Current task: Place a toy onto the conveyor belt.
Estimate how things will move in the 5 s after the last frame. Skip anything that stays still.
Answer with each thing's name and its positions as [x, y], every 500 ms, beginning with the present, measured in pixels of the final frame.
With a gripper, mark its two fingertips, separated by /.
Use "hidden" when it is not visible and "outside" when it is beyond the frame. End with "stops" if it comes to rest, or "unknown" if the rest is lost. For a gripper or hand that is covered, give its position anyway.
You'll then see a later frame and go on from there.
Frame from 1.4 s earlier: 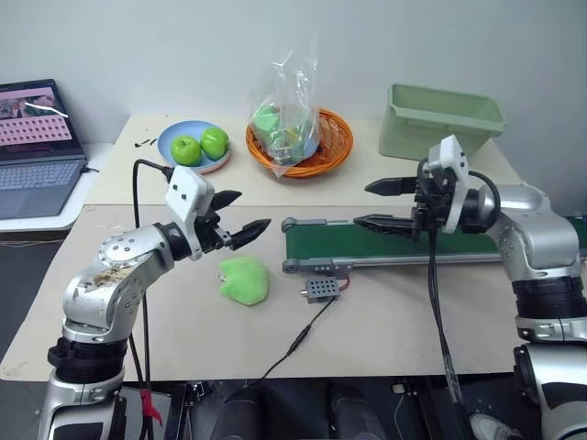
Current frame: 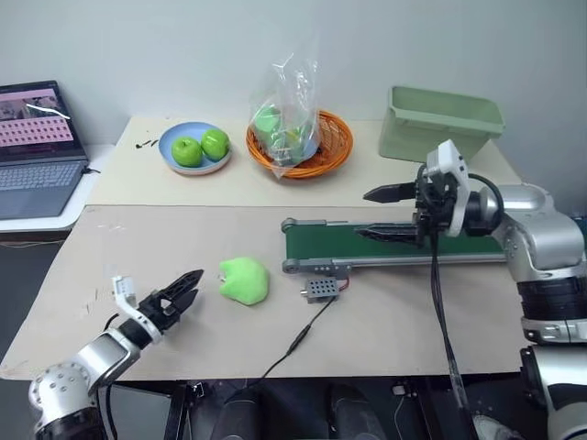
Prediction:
green plush toy: [244, 280] [249, 280] [254, 280] [249, 277] [238, 198] [286, 193] [318, 217] [332, 231] [359, 236] [407, 237] [458, 236]
left gripper: [204, 270]/[198, 290] [229, 268]/[223, 288] [250, 263]/[241, 284] [247, 266]/[242, 280] [238, 194]/[239, 205] [284, 192]/[286, 200] [313, 211]/[316, 221] [330, 212]/[328, 237] [319, 209]/[319, 241] [277, 205]/[291, 236] [259, 197]/[280, 228]
right gripper: [363, 197]/[355, 230] [365, 202]/[357, 238] [364, 203]/[357, 240] [365, 203]/[357, 239] [369, 200]/[360, 236] [372, 203]/[362, 238] [380, 200]/[367, 235] [388, 198]/[372, 232] [392, 192]/[377, 227] [397, 180]/[384, 216] [385, 173]/[376, 210]

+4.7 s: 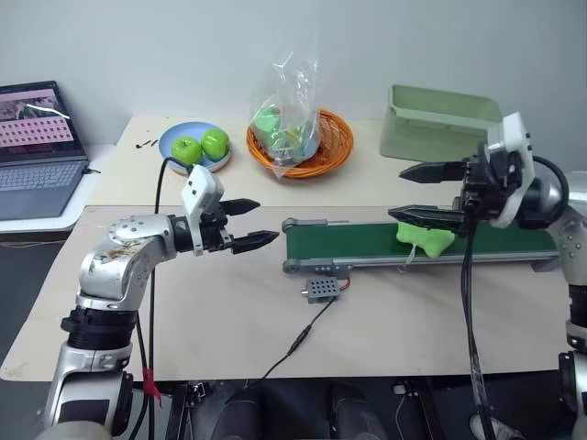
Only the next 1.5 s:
green plush toy: [426, 237] [476, 236] [507, 236] hidden
left gripper: [260, 203]/[280, 234] [259, 193]/[281, 224] [263, 185]/[287, 215] [272, 181]/[296, 211]
right gripper: [399, 175]/[387, 212] [380, 173]/[372, 210] [380, 176]/[371, 211] [379, 170]/[371, 207]

